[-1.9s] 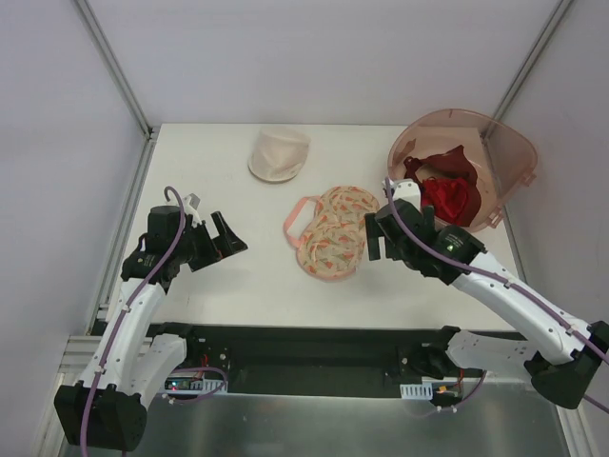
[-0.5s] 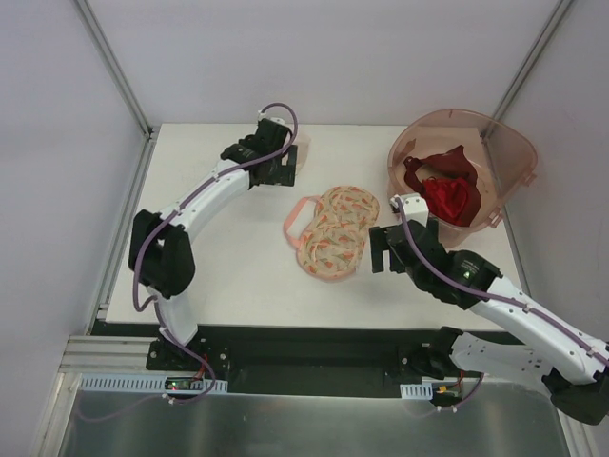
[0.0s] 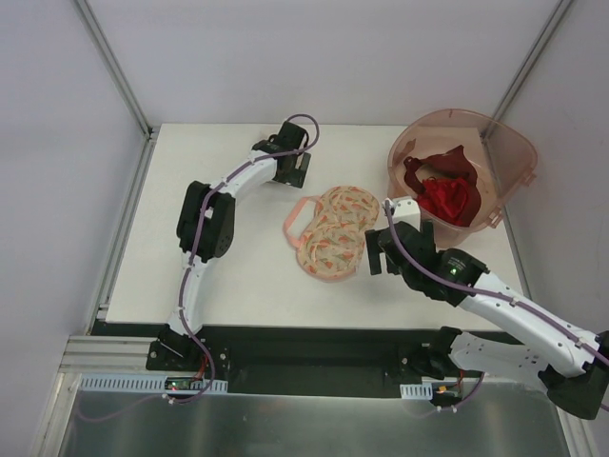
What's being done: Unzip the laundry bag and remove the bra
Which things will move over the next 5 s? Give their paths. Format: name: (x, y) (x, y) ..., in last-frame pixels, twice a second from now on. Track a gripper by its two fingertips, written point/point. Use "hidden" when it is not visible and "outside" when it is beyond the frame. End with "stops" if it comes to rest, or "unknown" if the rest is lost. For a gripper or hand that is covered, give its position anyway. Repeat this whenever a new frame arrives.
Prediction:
white mesh laundry bag: (279, 155) (280, 158) (280, 161) (270, 184) (280, 210) (280, 210) (280, 210) (276, 209) (269, 211) (265, 219) (274, 223)
robot's left gripper: (265, 173)/(293, 182) (269, 168)/(291, 174) (272, 174)/(273, 174) (265, 150)/(266, 150) (240, 185)/(273, 181) (251, 217)/(282, 226) (243, 215)/(276, 219) (223, 240)/(254, 236) (216, 240)/(248, 235) (216, 238)/(243, 230) (237, 251)/(255, 241)
robot's right gripper: (376, 254)/(412, 247) (373, 256)/(408, 247) (368, 255)/(403, 246) (359, 250)/(394, 242) (353, 258)/(388, 250) (349, 263)/(384, 253) (315, 250)/(346, 231) (290, 220)/(307, 209) (281, 215)/(281, 214) stops

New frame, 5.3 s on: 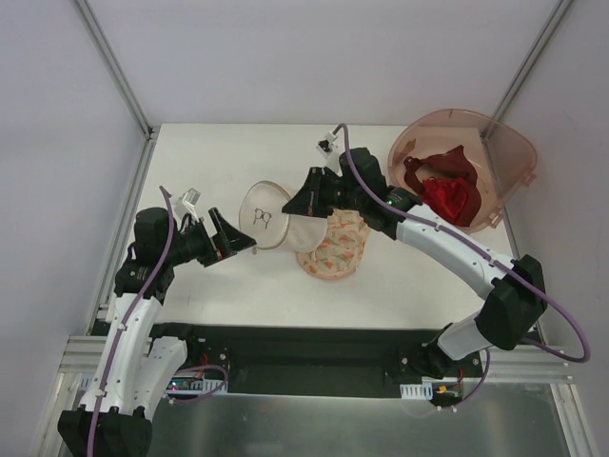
white mesh laundry bag: (282, 220) (278, 224) (269, 224) (255, 229) (238, 239) (221, 248) (229, 246) (242, 244) (241, 239) (245, 240) (247, 241)
robot's left gripper: (237, 248)/(254, 238) (229, 239)/(241, 227) (235, 232)/(239, 221) (234, 224)/(234, 224) (219, 233)/(219, 232) (212, 238)/(212, 238) (217, 233)/(217, 233) (226, 230)/(226, 229) (227, 226)/(228, 225) (231, 226)/(232, 226) (233, 226)/(233, 226)
robot's right gripper: (284, 209)/(284, 209) (282, 212)/(282, 212) (276, 210)/(277, 210) (273, 210)/(293, 215) (264, 244)/(282, 237) (234, 279)/(246, 272) (277, 249)/(304, 240) (259, 255)/(282, 245) (251, 252)/(275, 242) (240, 257)/(261, 246) (238, 252)/(253, 244)

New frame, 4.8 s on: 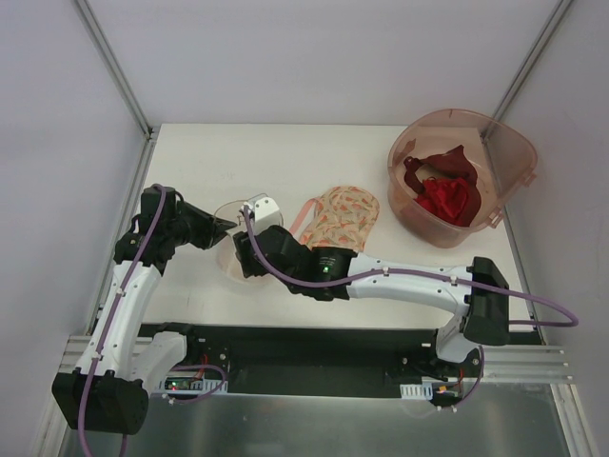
white mesh laundry bag: (247, 241) (247, 242) (247, 242) (252, 248) (263, 258) (273, 268) (274, 269) (274, 267) (272, 258) stops
robot's left gripper: (233, 226)/(233, 226) (233, 226)/(233, 226) (233, 226)/(233, 226) (230, 234)/(236, 216) (219, 217)/(244, 212) (230, 210)/(251, 237) (242, 217)/(257, 249) (254, 226)/(261, 240) (255, 236)/(255, 237) (250, 232)/(250, 233) (250, 233)/(250, 233)
robot's right gripper: (238, 253)/(255, 244) (249, 257)/(276, 242) (263, 252)/(284, 226) (264, 240)/(264, 240) (296, 230)/(296, 230) (291, 239)/(291, 239) (290, 238)/(290, 238) (290, 238)/(290, 238) (291, 218)/(303, 207) (270, 230)/(286, 218) (262, 234)/(275, 222)

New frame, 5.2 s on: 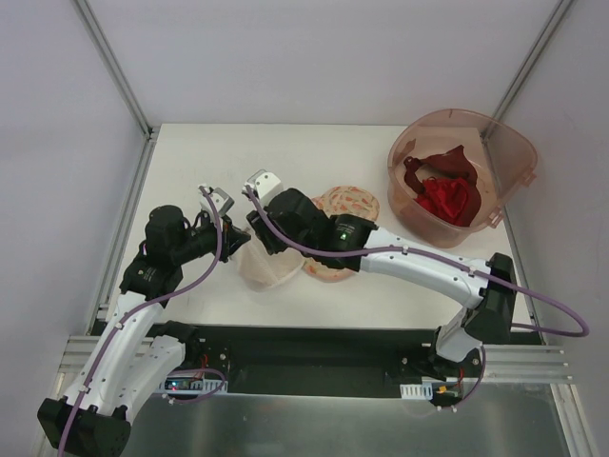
robot's left gripper: (250, 233)/(250, 233) (251, 233)/(251, 234) (250, 233)/(250, 234) (250, 234)/(250, 234) (250, 234)/(251, 235) (250, 234)/(251, 235) (250, 234)/(251, 235) (249, 237)/(249, 237) (248, 241)/(248, 241) (244, 228)/(264, 249) (266, 229)/(281, 248)
robot's right gripper: (258, 234)/(268, 225) (260, 229)/(260, 229) (279, 223)/(279, 223) (269, 230)/(281, 220) (251, 230)/(261, 220) (260, 225)/(266, 219) (260, 224)/(263, 222) (263, 223)/(263, 222) (285, 215)/(285, 215) (283, 223)/(283, 223) (278, 228)/(279, 228)

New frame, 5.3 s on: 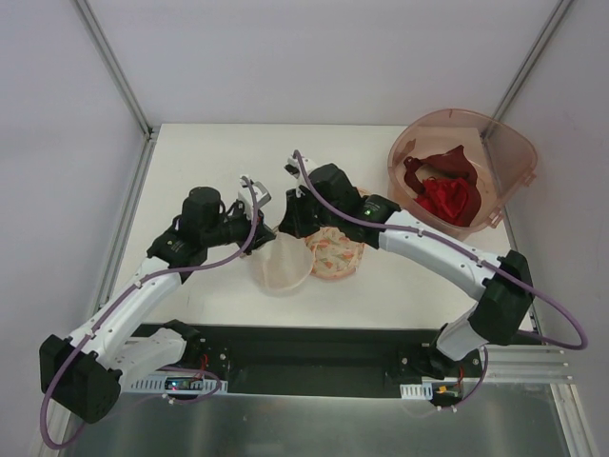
robot's left gripper: (276, 232)/(276, 233) (268, 231)/(269, 231) (261, 222)/(280, 248) (273, 222)/(292, 244) (282, 229)/(288, 235) (278, 232)/(278, 233) (270, 237)/(271, 237) (265, 234)/(266, 235) (264, 224)/(264, 225) (262, 223)/(268, 228) (258, 226)/(280, 243)
robot's right gripper: (281, 227)/(281, 227) (304, 216)/(304, 216) (288, 228)/(288, 228) (287, 229)/(287, 229) (290, 225)/(290, 225) (306, 223)/(306, 223) (289, 231)/(289, 231) (278, 221)/(285, 221) (325, 209)/(350, 210) (348, 233)/(374, 234) (346, 236)/(373, 236)

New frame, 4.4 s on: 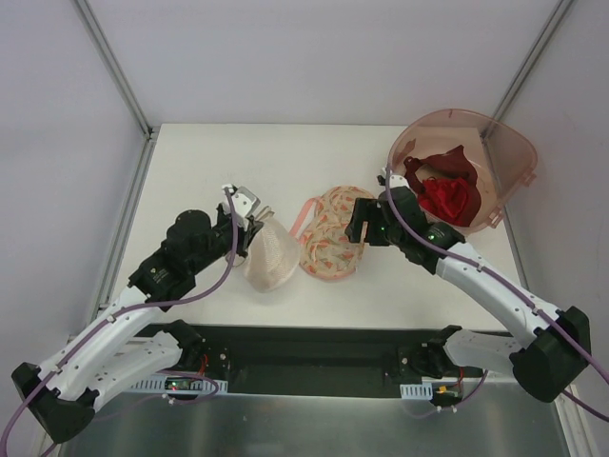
white mesh laundry bag: (269, 252) (281, 270) (281, 270) (281, 270) (279, 270) (276, 266) (275, 265) (277, 271) (279, 269) (295, 264) (298, 259)
beige bra: hidden (277, 268) (277, 268) (277, 268) (277, 268) (277, 268) (277, 268) (274, 273) (270, 259) (268, 247) (262, 239)
robot's left gripper: (262, 221)/(263, 221) (259, 225)/(281, 243) (258, 237)/(280, 249) (258, 241)/(272, 248) (261, 242)/(262, 242) (249, 228)/(249, 228) (247, 228)/(247, 229) (250, 242)/(250, 242) (251, 243)/(251, 243) (252, 246)/(252, 246) (252, 249)/(252, 249)
robot's right gripper: (347, 230)/(373, 231) (347, 235)/(373, 236) (344, 238)/(370, 238) (336, 238)/(362, 236) (281, 239)/(307, 231) (259, 240)/(269, 236) (273, 254)/(290, 248) (275, 270)/(292, 262) (277, 250)/(277, 250) (278, 243)/(278, 243) (290, 220)/(290, 220)

